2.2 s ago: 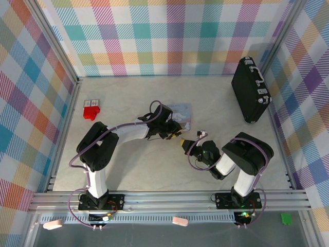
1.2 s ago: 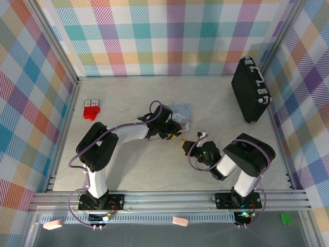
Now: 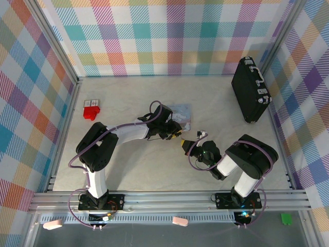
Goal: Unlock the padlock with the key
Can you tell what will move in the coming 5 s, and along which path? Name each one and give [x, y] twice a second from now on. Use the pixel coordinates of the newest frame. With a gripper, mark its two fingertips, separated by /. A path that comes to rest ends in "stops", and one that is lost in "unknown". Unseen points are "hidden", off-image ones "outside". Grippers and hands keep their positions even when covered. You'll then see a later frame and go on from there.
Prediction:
small dark padlock: [178, 134] [178, 134] [178, 134] [177, 133] [177, 131] [179, 129] [179, 128] [179, 127] [178, 127] [177, 128] [177, 131]
small silver key: [182, 139] [182, 140] [182, 139] [181, 138] [181, 136] [182, 134] [182, 132] [181, 131] [180, 131] [180, 132] [179, 136]
robot's left gripper: [177, 134]/[180, 131] [177, 135]/[180, 132] [177, 134]/[180, 131] [176, 134]/[180, 131] [177, 131]/[180, 128] [178, 129]/[182, 126] [179, 129]/[182, 126] [178, 127]/[182, 123] [176, 126]/[180, 123] [177, 128]/[180, 125] [178, 131]/[181, 128]
robot's right gripper: [183, 141]/[183, 141] [183, 141]/[183, 141] [182, 140]/[182, 140] [182, 139]/[182, 139] [181, 137]/[182, 137] [182, 134]/[182, 134] [182, 133]/[182, 133] [180, 130]/[181, 130] [178, 130]/[179, 130] [179, 132]/[179, 132] [178, 132]/[180, 136]

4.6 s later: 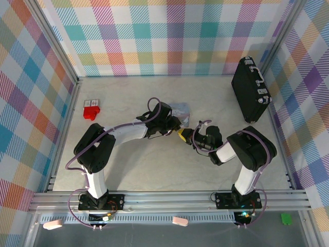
light blue tin box: [174, 116] [175, 117] [175, 118] [174, 118] [172, 117] [167, 116] [163, 115] stops
small dark padlock: [176, 128] [177, 131] [176, 133] [175, 132] [173, 130] [170, 126] [166, 123] stops
small silver key: [179, 132] [179, 136] [179, 138] [177, 137] [175, 134] [172, 131] [170, 127] stops
robot's left gripper: [177, 128]/[180, 125] [178, 132]/[181, 129] [175, 133]/[178, 130] [175, 133]/[178, 130] [174, 129]/[177, 126] [166, 125]/[169, 121] stops
robot's right gripper: [179, 132]/[179, 132] [179, 132]/[183, 136] [176, 137]/[185, 131] [174, 141]/[181, 132] [172, 135]/[178, 128] [170, 135]/[175, 129] [168, 131]/[172, 126] [168, 130]/[172, 126] [168, 129]/[172, 125] stops

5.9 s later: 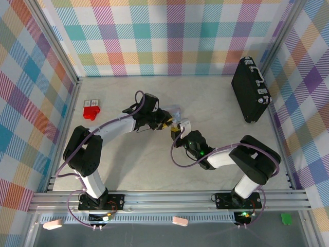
light blue tin box: [165, 116] [167, 116] [169, 116] [172, 116] [173, 116] [174, 116] [171, 116] [168, 115] [166, 116] stops
small dark padlock: [169, 123] [171, 123] [173, 124] [175, 125] [176, 126] [176, 128] [175, 130] [172, 130] [170, 132] [168, 136] [167, 137]
small silver key: [173, 127] [175, 127] [176, 128] [178, 129] [179, 131] [179, 133] [177, 134] [175, 134] [172, 136] [170, 140] [169, 142]
robot's left gripper: [168, 123]/[171, 120] [170, 124]/[173, 121] [172, 124]/[175, 120] [174, 125]/[177, 122] [175, 127]/[178, 124] [176, 127]/[179, 125] [173, 131]/[176, 128] [169, 130]/[172, 126] [169, 129]/[172, 126] [166, 136]/[169, 133] [160, 140]/[169, 134]
robot's right gripper: [172, 128]/[173, 128] [174, 128]/[175, 127] [176, 127]/[177, 127] [179, 128]/[179, 128] [179, 131]/[179, 131] [181, 131]/[181, 131] [186, 127]/[188, 130] [176, 133]/[181, 130] [173, 133]/[178, 132] [175, 133]/[179, 134] [175, 135]/[179, 135]

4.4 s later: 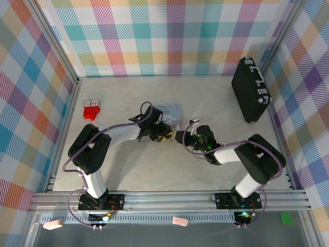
small dark padlock: [168, 136] [167, 137] [167, 136] [166, 137] [168, 133] [167, 134] [166, 134] [167, 134] [170, 132] [171, 130] [172, 129]
small silver key: [171, 140] [169, 142] [169, 142] [169, 142] [169, 140] [168, 140] [166, 140] [166, 139] [167, 138] [167, 136] [169, 133]
robot's left gripper: [166, 135]/[170, 133] [162, 138]/[170, 133] [149, 130]/[159, 127] [145, 119]/[156, 116] [150, 122]/[160, 118] [150, 123]/[160, 118] [150, 123]/[159, 118] [150, 124]/[159, 118] [154, 125]/[162, 119] stops
robot's right gripper: [175, 133]/[179, 134] [175, 134]/[179, 135] [173, 134]/[177, 134] [169, 133]/[174, 132] [171, 129]/[176, 128] [167, 134]/[171, 134] [167, 135]/[168, 135] [170, 134]/[170, 134] [173, 132]/[173, 133] [173, 132]/[173, 132] [176, 127]/[176, 127]

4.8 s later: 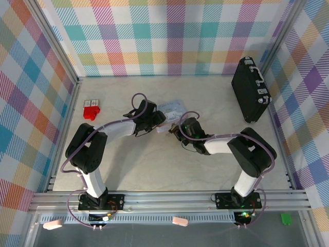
small dark padlock: [171, 129] [174, 128] [178, 128] [180, 129] [181, 127] [185, 128] [190, 135] [195, 143] [197, 154] [197, 156] [200, 157]
small silver key: [168, 134] [171, 132] [175, 134] [178, 135] [181, 134] [185, 135] [190, 143] [195, 150] [197, 162] [197, 163] [202, 164]
robot's left gripper: [155, 125]/[163, 119] [156, 126]/[164, 120] [157, 126]/[164, 120] [157, 127]/[165, 121] [158, 126]/[166, 121] [158, 126]/[166, 120] [156, 126]/[167, 121] [135, 137]/[147, 135] [127, 136]/[140, 135] [125, 137]/[138, 136] [118, 132]/[134, 130]
robot's right gripper: [174, 129]/[174, 130] [178, 128]/[178, 128] [180, 127]/[180, 128] [184, 129]/[184, 129] [184, 128]/[184, 128] [188, 125]/[188, 125] [192, 123]/[192, 123] [199, 137]/[199, 137] [198, 155]/[198, 155] [197, 157]/[200, 157] [202, 146]/[209, 146]

